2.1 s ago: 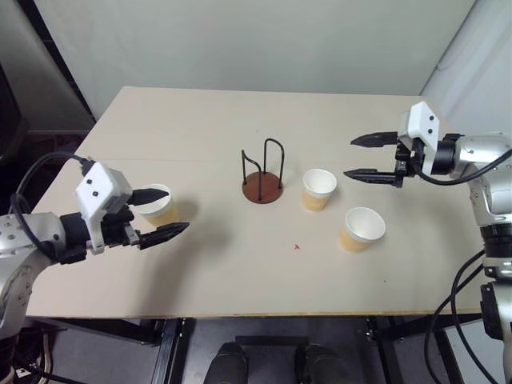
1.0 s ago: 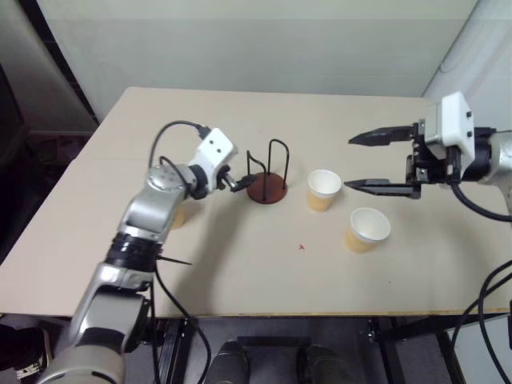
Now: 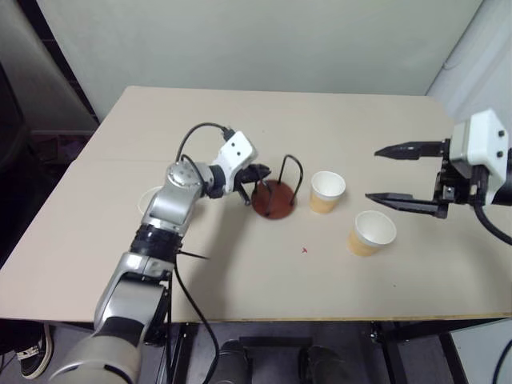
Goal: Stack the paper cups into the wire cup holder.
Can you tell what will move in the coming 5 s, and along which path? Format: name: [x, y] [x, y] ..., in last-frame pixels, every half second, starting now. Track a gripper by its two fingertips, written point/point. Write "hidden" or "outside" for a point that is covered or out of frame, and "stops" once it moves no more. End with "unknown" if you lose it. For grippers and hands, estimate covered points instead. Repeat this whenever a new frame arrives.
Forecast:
wire cup holder with wooden base: [275, 190] [293, 225] [304, 238] [302, 238] [300, 238] [295, 237] [291, 238] [289, 238] stops
yellow and white paper cup: [372, 234] [372, 234] [370, 233] [367, 231] [364, 229] [344, 209] [307, 199] [292, 230] stops
yellow and white paper cup: [326, 192] [327, 192] [324, 191] [321, 191] [318, 191] [316, 190] hidden [306, 189] [306, 189] [306, 188] [302, 187]
yellow and white paper cup: [162, 209] [164, 210] [159, 212] [156, 214] [154, 217] [149, 220] [143, 223] [140, 224] stops
left gripper: [270, 169]/[270, 173] [289, 197]/[291, 203] [299, 209]/[303, 223] [265, 201]/[272, 232] [220, 188]/[228, 227] [207, 196]/[214, 236] [206, 195]/[214, 234] [209, 194]/[219, 232] [216, 190]/[227, 226] [224, 185]/[236, 219] [224, 187]/[236, 222]
right gripper: [374, 154]/[365, 195] [365, 182]/[361, 222] [360, 208]/[358, 246] [364, 212]/[363, 243] [360, 224]/[360, 245] [348, 213]/[342, 224] [319, 192]/[318, 213] [303, 200]/[315, 232] [304, 197]/[311, 218] [306, 194]/[307, 205] [307, 191]/[306, 199]

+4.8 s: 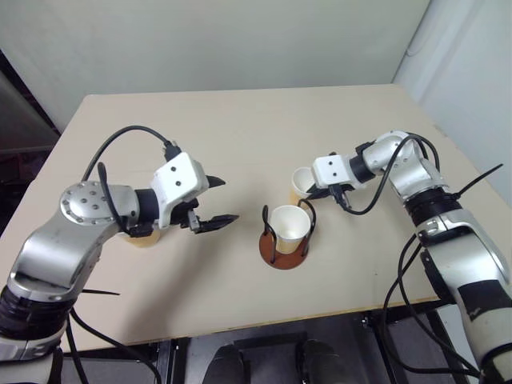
yellow and white paper cup: [306, 188] [295, 186] [292, 198] [287, 221] [280, 225] [281, 225] [284, 224] [285, 224] [289, 225] stops
yellow and white paper cup: [136, 224] [136, 225] [136, 225] [136, 225] [127, 227] [129, 222] [154, 202] [251, 175] [281, 194] [290, 216] [291, 223]
left gripper: [226, 183]/[239, 216] [221, 194]/[231, 230] [219, 197]/[228, 233] [218, 198]/[227, 234] [141, 192]/[154, 229] [128, 212]/[134, 242] [155, 207]/[158, 216] [243, 181]/[247, 192] [272, 199]/[274, 210] [285, 197]/[269, 221] [203, 225]/[200, 255]
right gripper: [306, 192]/[306, 199] [309, 189]/[307, 199] [304, 195]/[310, 207] [295, 194]/[314, 218] [258, 115]/[264, 163] [260, 140]/[266, 186] [300, 158]/[310, 205] [343, 158]/[348, 207] [358, 165]/[360, 213] [358, 164]/[360, 213] [363, 193]/[368, 231]

